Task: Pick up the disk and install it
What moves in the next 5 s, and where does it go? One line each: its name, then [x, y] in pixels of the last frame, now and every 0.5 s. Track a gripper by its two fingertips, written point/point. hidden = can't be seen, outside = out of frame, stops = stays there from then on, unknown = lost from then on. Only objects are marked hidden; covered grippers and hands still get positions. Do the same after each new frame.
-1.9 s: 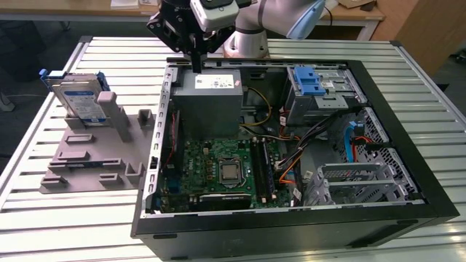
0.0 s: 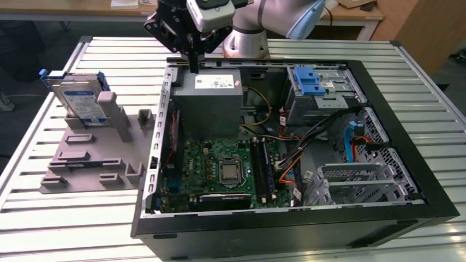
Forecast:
gripper: [198, 71]/[197, 71] [196, 71]/[196, 71] [196, 71]/[195, 71] [195, 71]/[195, 71] [194, 71]/[194, 71] [192, 71]/[192, 71] [189, 71]/[189, 71] [187, 70]/[186, 70] stops

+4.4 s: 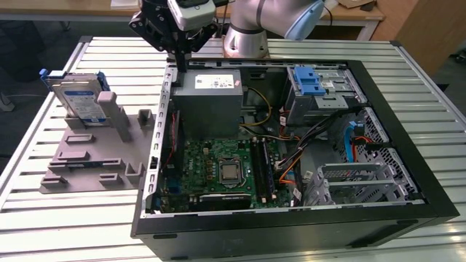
gripper: [186, 69]/[185, 69] [185, 69]/[185, 69] [184, 69]/[183, 69] [182, 69]/[182, 69] [180, 69]/[180, 69] [178, 69]/[178, 69] [177, 70]/[176, 69] stops

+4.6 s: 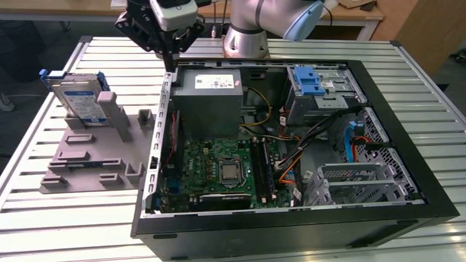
gripper: [174, 70]/[174, 70] [174, 70]/[173, 70] [172, 70]/[172, 70] [171, 70]/[170, 70] [169, 70]/[169, 70] [168, 70]/[167, 70] [162, 69]/[161, 69] [160, 69]/[160, 69] stops

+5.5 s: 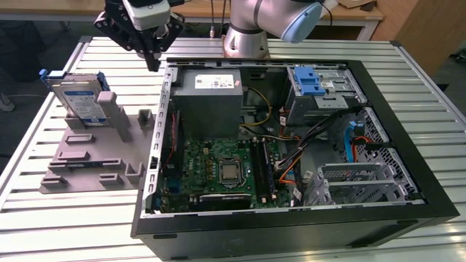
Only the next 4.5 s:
gripper: [157, 69]/[157, 69] [156, 69]/[156, 69] [155, 69]/[155, 69] [154, 69]/[154, 69] [154, 69]/[154, 69] [153, 69]/[153, 69] [150, 67]/[150, 67] stops

